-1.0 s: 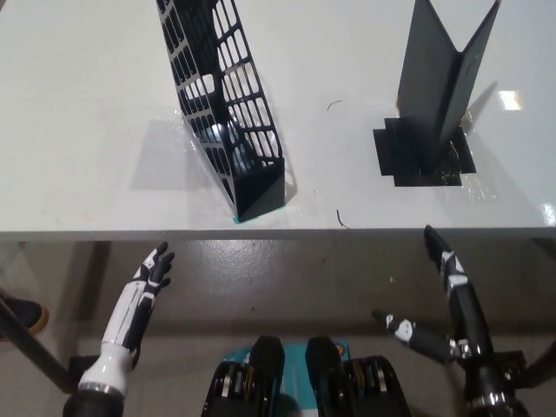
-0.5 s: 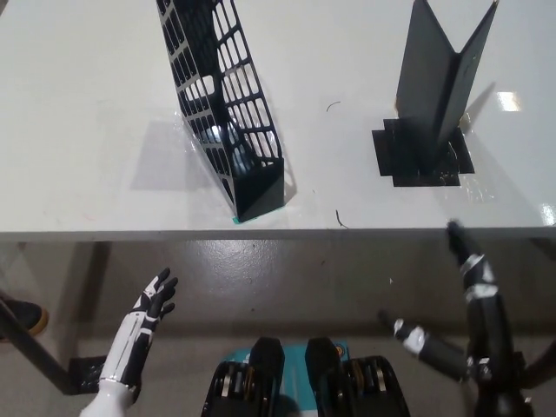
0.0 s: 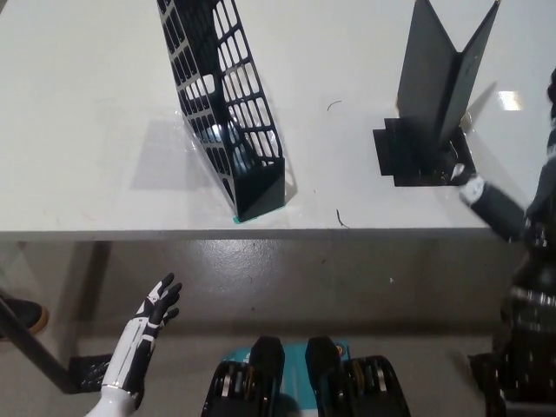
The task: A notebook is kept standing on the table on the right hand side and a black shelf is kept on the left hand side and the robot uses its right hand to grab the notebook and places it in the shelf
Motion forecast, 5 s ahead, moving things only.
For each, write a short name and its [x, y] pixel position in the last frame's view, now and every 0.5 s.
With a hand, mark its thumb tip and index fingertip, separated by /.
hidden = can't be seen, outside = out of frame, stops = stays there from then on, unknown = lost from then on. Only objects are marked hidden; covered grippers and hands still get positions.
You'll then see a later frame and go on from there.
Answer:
black notebook: [440, 82] [440, 82] [443, 76] [458, 45] [458, 14] [408, 41] [334, 34] [304, 15] [271, 28] [255, 39] [235, 44]
left robot hand: [178, 311]/[181, 285] [179, 315]/[182, 289] [182, 320]/[184, 294] [182, 321]/[185, 295] [182, 326]/[185, 300] [182, 334]/[186, 308] [182, 341]/[186, 314] [181, 342]/[185, 315] [187, 348]/[191, 321] [190, 355]/[195, 329] [195, 356]/[200, 330]
right robot hand: [441, 155]/[554, 72] [428, 105]/[530, 27] [414, 99]/[489, 54] [453, 48]/[505, 50] [463, 7]/[519, 10] [440, 3]/[488, 0] [370, 0]/[419, 0] [314, 0]/[367, 0] [268, 0]/[309, 0] [247, 0]/[281, 0] [228, 0]/[267, 0]

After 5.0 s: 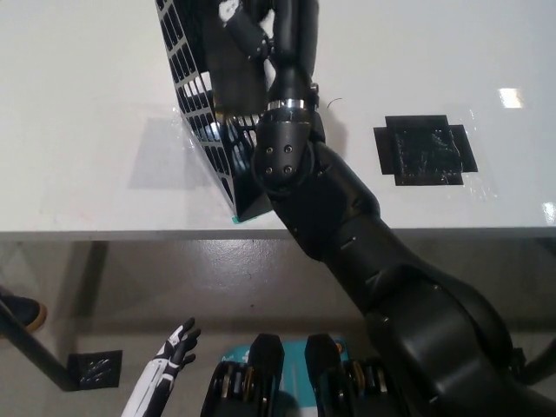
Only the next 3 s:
black notebook: [235, 44] [218, 86] stops
left robot hand: [195, 356]/[200, 330] [198, 358]/[204, 333] [198, 360]/[205, 334] [198, 360]/[204, 334] [184, 346]/[189, 320] [177, 327]/[182, 302] [175, 315]/[179, 289]
right robot hand: [228, 0]/[267, 0] [177, 17]/[265, 0] [217, 0]/[318, 0] [347, 73]/[450, 0] [402, 318]/[487, 223] [387, 337]/[452, 257] [384, 330]/[444, 251]

